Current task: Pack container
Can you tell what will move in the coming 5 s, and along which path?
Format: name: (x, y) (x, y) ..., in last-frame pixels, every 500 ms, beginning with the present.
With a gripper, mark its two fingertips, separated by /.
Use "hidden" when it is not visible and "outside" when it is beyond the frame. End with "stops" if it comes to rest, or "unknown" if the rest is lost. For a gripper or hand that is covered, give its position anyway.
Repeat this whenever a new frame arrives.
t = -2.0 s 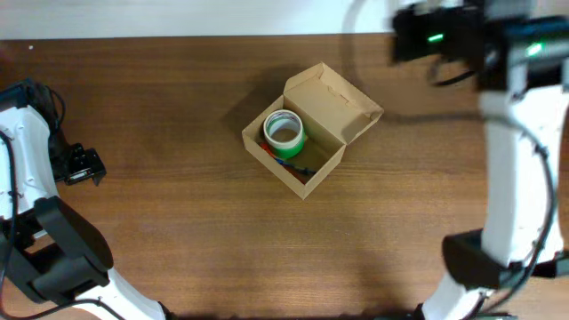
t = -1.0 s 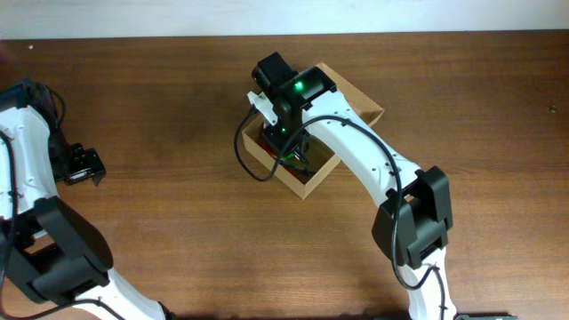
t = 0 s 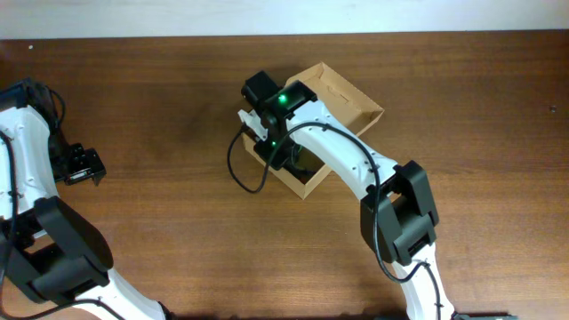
cardboard box with hinged lid: (311, 129) (309, 133) (309, 133) (309, 133) (299, 126) (289, 121) (278, 118) (272, 116) (273, 114) (275, 110) (277, 106)
green tape roll: hidden (281, 138) (281, 138) (281, 138) (277, 136) (270, 136) (264, 136) (260, 136) stops
blue pen: (294, 165) (291, 168) (290, 168) (290, 168) (295, 165) (294, 159) (291, 153) stops
robot's left gripper: (48, 205)/(97, 186) (48, 205)/(97, 186) (45, 192)/(93, 172) (102, 129)/(118, 118) (169, 112)/(169, 112) (168, 108)/(174, 107) (202, 108)/(207, 106) (220, 94)/(220, 94) (227, 97)/(227, 97) (237, 83)/(237, 83) (239, 74)/(239, 74)
robot's right gripper: (277, 158)/(277, 158) (279, 152)/(287, 144) (465, 42)/(490, 39) (424, 155)/(430, 157) (359, 121)/(359, 121) (321, 104)/(321, 104) (332, 100)/(332, 100) (337, 97)/(337, 97) (335, 98)/(335, 98) (319, 90)/(319, 90) (317, 85)/(317, 85)

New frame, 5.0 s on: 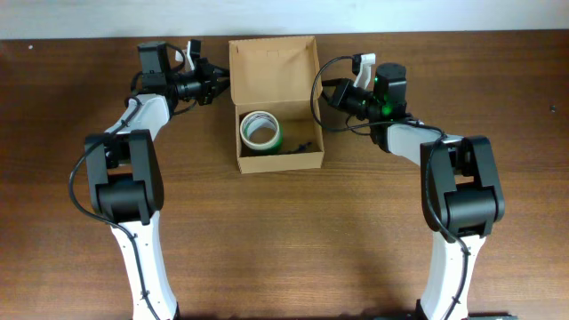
cardboard box with hinged lid: (277, 106) (270, 108) (267, 112) (268, 118) (272, 136) stops
robot's left gripper: (239, 74)/(239, 74) (241, 68)/(241, 68) (244, 53)/(244, 53) (260, 55)/(260, 55) (260, 57)/(260, 57) (261, 71)/(261, 71) (240, 58)/(240, 58) (238, 85)/(238, 85) (262, 121)/(262, 121) (229, 111)/(229, 111) (232, 149)/(232, 149)
robot's right gripper: (317, 85)/(317, 85) (310, 73)/(310, 73) (305, 62)/(305, 62) (302, 58)/(302, 58) (280, 67)/(280, 67) (286, 97)/(286, 97) (301, 100)/(301, 100) (304, 125)/(304, 125) (311, 131)/(311, 131) stops

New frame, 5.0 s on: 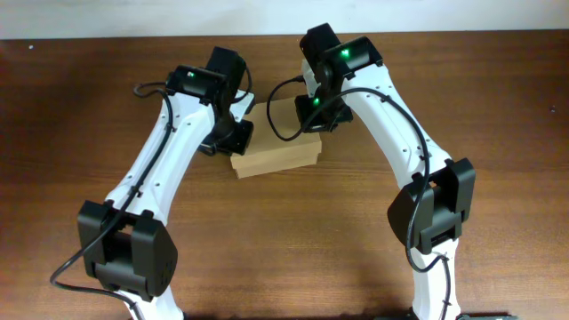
robot's left gripper: (233, 150)/(233, 150) (238, 159)/(238, 159) (236, 148)/(236, 148) (159, 94)/(161, 95) (55, 108)/(108, 100) stops
robot's right gripper: (310, 130)/(310, 130) (309, 128)/(309, 128) (309, 121)/(309, 121) (389, 62)/(389, 62) (407, 68)/(456, 71) (406, 69)/(455, 72) (422, 44)/(476, 49) (460, 125)/(523, 132) (421, 191)/(470, 196) (409, 199)/(454, 204) (409, 199)/(455, 204)

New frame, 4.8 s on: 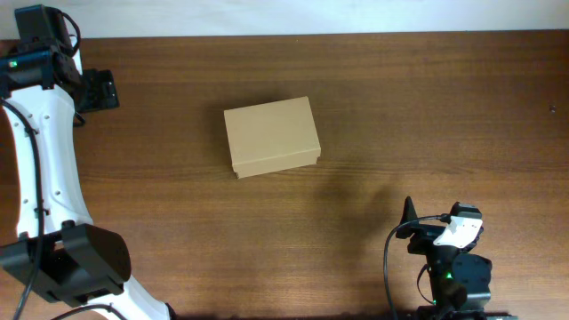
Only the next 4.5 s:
robot's left gripper: (52, 109)/(106, 100) (52, 109)/(106, 100) (71, 141)/(129, 134) (64, 171)/(129, 156) (105, 184)/(162, 175) (126, 197)/(176, 189) (131, 203)/(180, 196) stops

